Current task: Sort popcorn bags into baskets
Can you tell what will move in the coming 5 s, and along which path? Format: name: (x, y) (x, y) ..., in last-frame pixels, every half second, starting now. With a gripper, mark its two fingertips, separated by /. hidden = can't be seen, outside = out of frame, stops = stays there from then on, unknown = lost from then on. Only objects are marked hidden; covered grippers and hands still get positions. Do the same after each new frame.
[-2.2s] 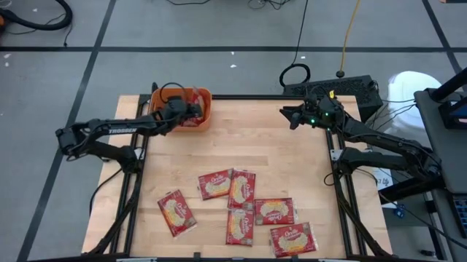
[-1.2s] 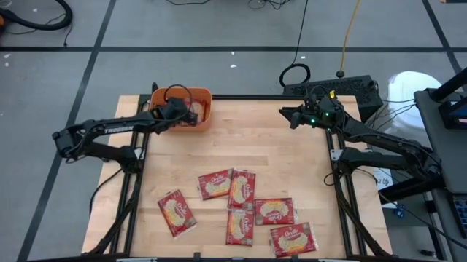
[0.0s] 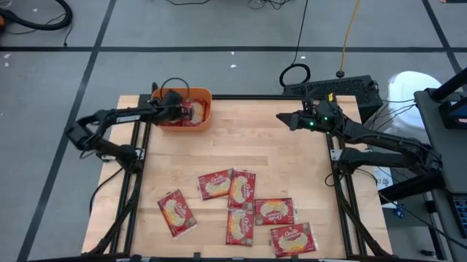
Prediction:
robot's left gripper: (180, 112)/(180, 112) (184, 111)/(185, 112) (188, 111)/(189, 112) (186, 106)/(187, 106) (190, 117)/(191, 118) (203, 131)/(203, 131) (214, 135)/(214, 136) (229, 148)/(229, 148) stops
robot's right gripper: (276, 115)/(279, 114) (274, 119)/(276, 119) (275, 119)/(277, 118) (271, 131)/(273, 130) (278, 164)/(279, 162) (306, 191)/(306, 185) (296, 201)/(295, 193) (294, 203)/(293, 195) (294, 202)/(292, 196) (290, 204)/(289, 202) (286, 205)/(286, 205)

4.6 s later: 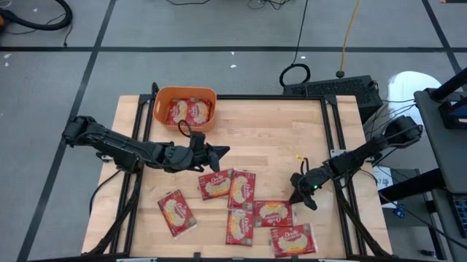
red popcorn bag: (274, 213) (272, 214) (274, 194) (269, 177) (271, 139) (279, 112) (275, 109) (271, 107) (271, 105) (274, 107) (275, 108)
robot's left gripper: (230, 147)/(230, 148) (230, 148)/(230, 148) (231, 149)/(232, 150) (232, 150)/(233, 151) (238, 149)/(236, 148) (256, 137)/(249, 132) (273, 125)/(266, 120) (272, 117)/(265, 113) (268, 109)/(265, 108) (270, 112)/(268, 112) (271, 119)/(270, 119)
robot's right gripper: (290, 204)/(290, 203) (285, 205)/(285, 205) (279, 195)/(279, 195) (275, 173)/(275, 173) (283, 127)/(283, 127) (289, 101)/(289, 101) (281, 102)/(281, 102) (277, 110)/(277, 110) (282, 113)/(282, 113) (291, 116)/(291, 116) (295, 117)/(294, 114)

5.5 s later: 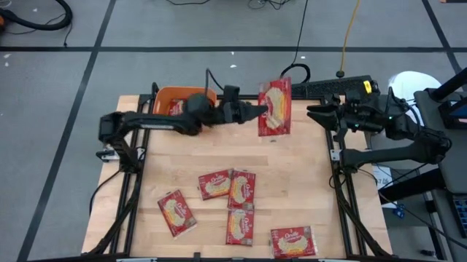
red popcorn bag: (274, 107) (244, 95) (220, 90) (198, 94) (179, 99) (171, 106) (174, 108) stops
robot's left gripper: (268, 108)/(267, 108) (238, 92)/(237, 92) (214, 85)/(215, 85) (194, 91)/(195, 91) (174, 95)/(176, 95) (168, 102)/(169, 102) (173, 103)/(174, 103) (173, 105)/(175, 105) (171, 106)/(177, 108) (165, 99)/(175, 101) (171, 98)/(180, 101)
robot's right gripper: (305, 116)/(305, 111) (295, 121)/(295, 116) (282, 123)/(283, 122) (276, 124)/(276, 124) (265, 125)/(265, 125) (258, 125)/(258, 125) stops

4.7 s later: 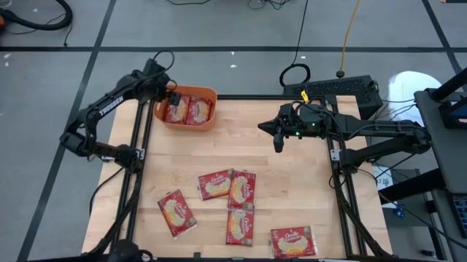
red popcorn bag: (293, 242) (293, 242) (293, 242) (293, 242) (293, 242) (293, 242) (293, 243) (293, 242) (282, 226) (273, 193) (278, 196)
robot's left gripper: (166, 96)/(176, 99) (179, 105)/(187, 109) (195, 120)/(201, 126) (210, 135)/(216, 141) (214, 155)/(220, 163) (219, 166)/(226, 173) (220, 165)/(227, 172) (220, 165)/(227, 172) (222, 163)/(229, 170) (231, 152)/(237, 161) (243, 154)/(248, 162)
robot's right gripper: (258, 126)/(258, 126) (260, 137)/(260, 137) (289, 185)/(289, 185) (307, 213)/(306, 207) (313, 230)/(311, 225) (312, 229)/(311, 224) (310, 234)/(308, 228) (308, 230)/(308, 230) (291, 207)/(291, 207) (276, 177)/(276, 177) (275, 173)/(275, 173)

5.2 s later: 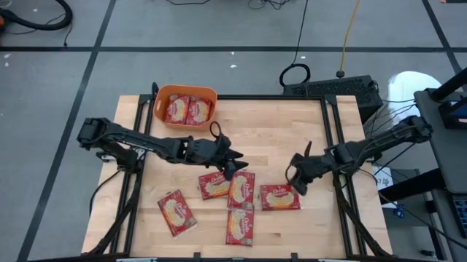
red popcorn bag: (279, 197) (279, 197) (279, 197) (275, 196) (275, 194) (275, 194) (273, 194) (261, 198) (259, 196) (260, 196) (263, 196)
robot's left gripper: (244, 155)/(248, 164) (243, 160)/(248, 168) (242, 166)/(247, 174) (242, 163)/(247, 171) (242, 159)/(247, 167) (241, 160)/(246, 168) (240, 159)/(246, 168) (241, 160)/(246, 168) (249, 177)/(253, 185) (256, 188)/(257, 193) (260, 191)/(260, 191)
robot's right gripper: (287, 184)/(287, 183) (302, 204)/(303, 196) (298, 208)/(299, 200) (294, 198)/(294, 197) (294, 186)/(295, 184) (292, 181)/(291, 173) (290, 187)/(289, 184) (274, 184)/(274, 184) (266, 178)/(266, 178) stops

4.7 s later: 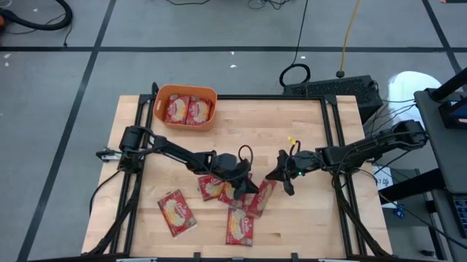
red popcorn bag: (260, 197) (264, 195) (265, 195) (265, 194) (265, 194) (265, 194) (264, 193) (262, 192) (265, 192) (270, 194) (274, 196)
robot's left gripper: (258, 190)/(258, 193) (260, 190)/(260, 190) (256, 185)/(256, 185) (249, 182)/(249, 183) (253, 182)/(255, 186) (256, 175)/(260, 178) (250, 172)/(260, 176) (253, 178)/(261, 182) (259, 182)/(265, 185) (273, 185)/(276, 187) (268, 188)/(274, 189)
robot's right gripper: (265, 177)/(265, 177) (265, 172)/(265, 170) (273, 164)/(273, 160) (278, 177)/(279, 173) (285, 201)/(286, 198) (285, 201)/(285, 201) (278, 194)/(278, 194) (276, 190)/(276, 189) stops

